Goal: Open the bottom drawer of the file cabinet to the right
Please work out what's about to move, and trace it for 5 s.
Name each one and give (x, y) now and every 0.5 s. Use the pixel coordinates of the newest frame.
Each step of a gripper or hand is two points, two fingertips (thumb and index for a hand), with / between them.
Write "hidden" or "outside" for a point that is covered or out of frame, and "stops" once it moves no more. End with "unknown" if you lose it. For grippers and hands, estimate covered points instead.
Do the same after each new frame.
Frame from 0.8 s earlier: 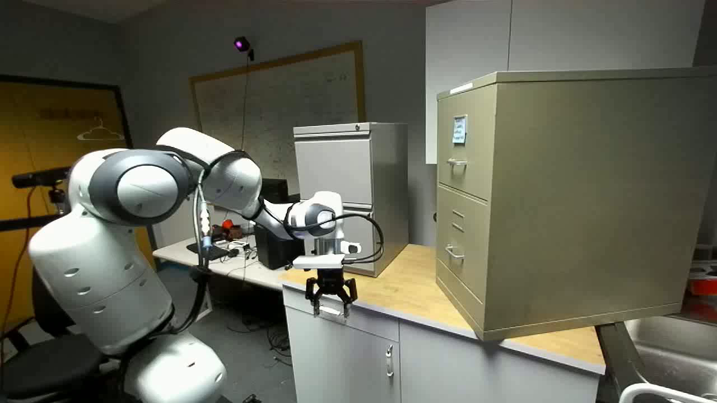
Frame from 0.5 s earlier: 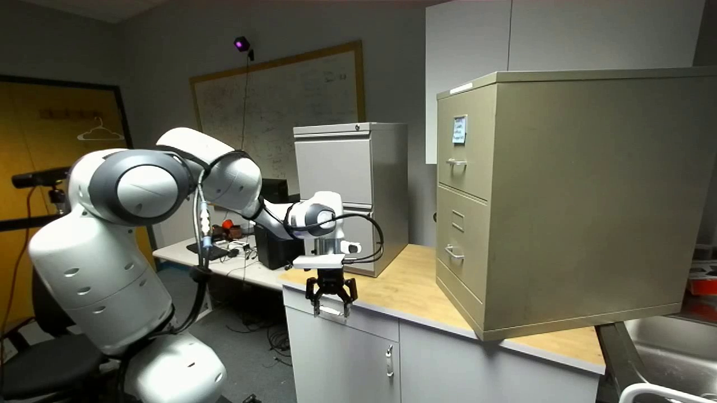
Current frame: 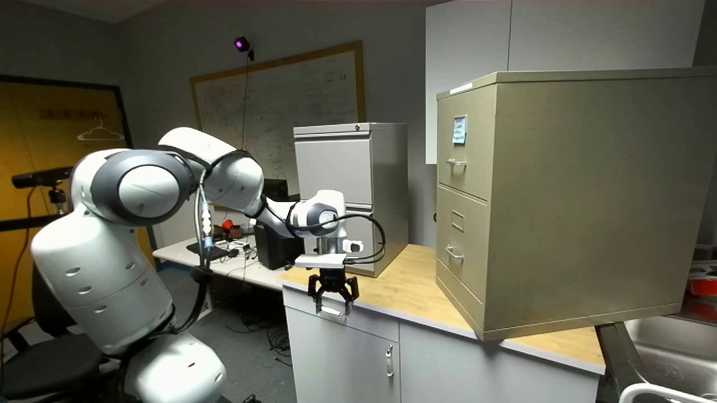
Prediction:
olive metal file drawer: (462, 249) (462, 249) (462, 249) (462, 249) (462, 249) (462, 249) (461, 249) (458, 249) (455, 249) (447, 249) (437, 252)
human hand: outside outside (50, 333)/(41, 343) (49, 336)/(40, 347) (50, 337)/(41, 348) (50, 336)/(41, 347) (48, 336)/(39, 347) (38, 335)/(30, 346) (29, 334)/(20, 345) (25, 333)/(17, 344) (23, 335)/(15, 345)
gripper: (348, 314)/(321, 312) (363, 279)/(341, 270) (390, 251)/(373, 236) (425, 247)/(413, 230) (459, 258)/(452, 238) (458, 273)/(455, 254) (458, 269)/(454, 258) (455, 266)/(453, 259) (446, 262)/(445, 261) (429, 264)/(428, 263) (405, 267)/(404, 265)

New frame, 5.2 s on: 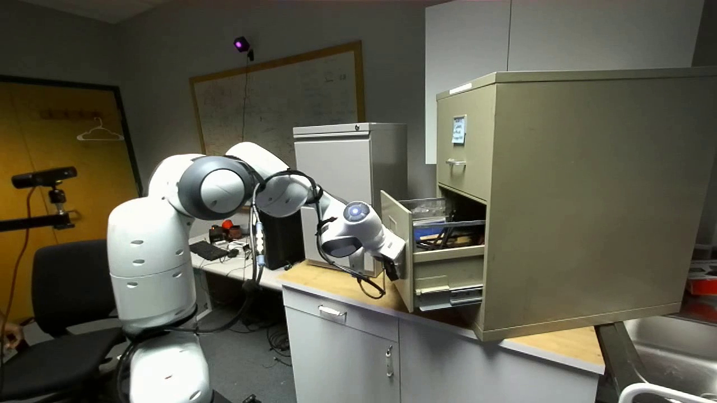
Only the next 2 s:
olive metal file drawer: (432, 253) (421, 256) (414, 258) (408, 259) (403, 260)
gripper: (394, 268)/(394, 266) (366, 271)/(366, 270) (352, 281)/(350, 269) (342, 289)/(338, 268) (332, 287)/(328, 267)

